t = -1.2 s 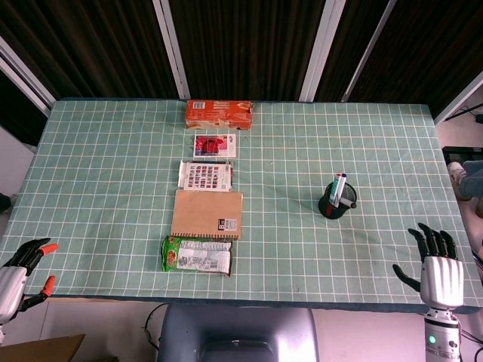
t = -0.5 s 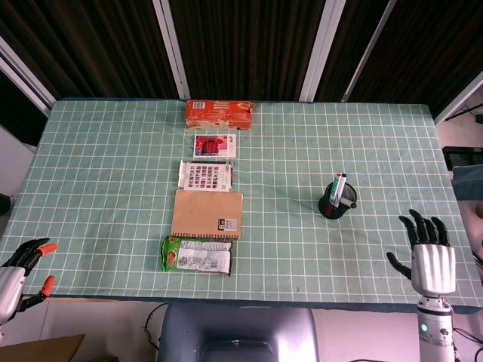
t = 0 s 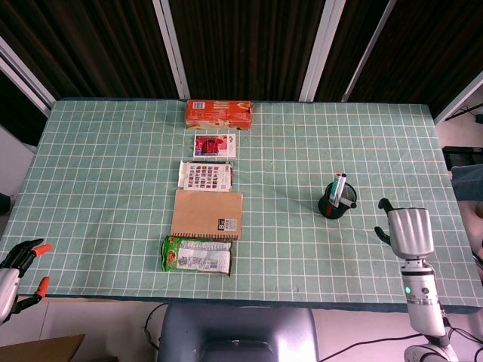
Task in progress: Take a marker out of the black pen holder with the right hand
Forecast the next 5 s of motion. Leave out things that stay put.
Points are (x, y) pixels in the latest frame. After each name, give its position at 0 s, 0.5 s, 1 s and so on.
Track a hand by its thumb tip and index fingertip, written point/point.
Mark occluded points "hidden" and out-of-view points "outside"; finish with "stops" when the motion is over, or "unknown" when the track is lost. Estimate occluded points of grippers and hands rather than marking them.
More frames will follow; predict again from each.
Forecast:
white marker with black cap: (341, 200) (341, 200) (341, 200) (341, 200) (341, 200) (342, 201) (345, 200) (342, 203) (330, 213) (320, 216) (308, 214)
right robot hand: (376, 228)/(380, 206) (361, 211)/(362, 198) (351, 210)/(352, 199) (348, 209)/(349, 199) (347, 208)/(348, 199) (349, 207)/(350, 199) (352, 205)/(353, 197) (345, 209)/(346, 199) (332, 217)/(333, 209) (318, 220)/(318, 211) (315, 220)/(313, 198)

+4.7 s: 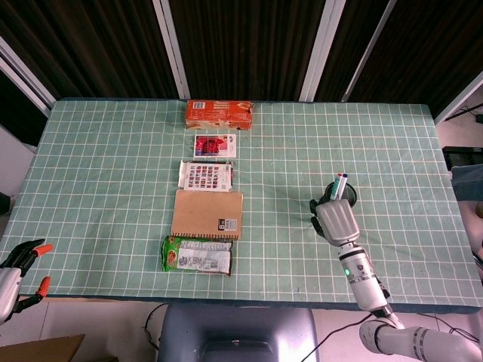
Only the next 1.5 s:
white marker with black cap: (318, 215) (301, 214) (291, 213) (291, 213)
right robot hand: (313, 219)/(312, 209) (317, 220)/(314, 191) (345, 230)/(344, 192) (383, 244)/(389, 210)

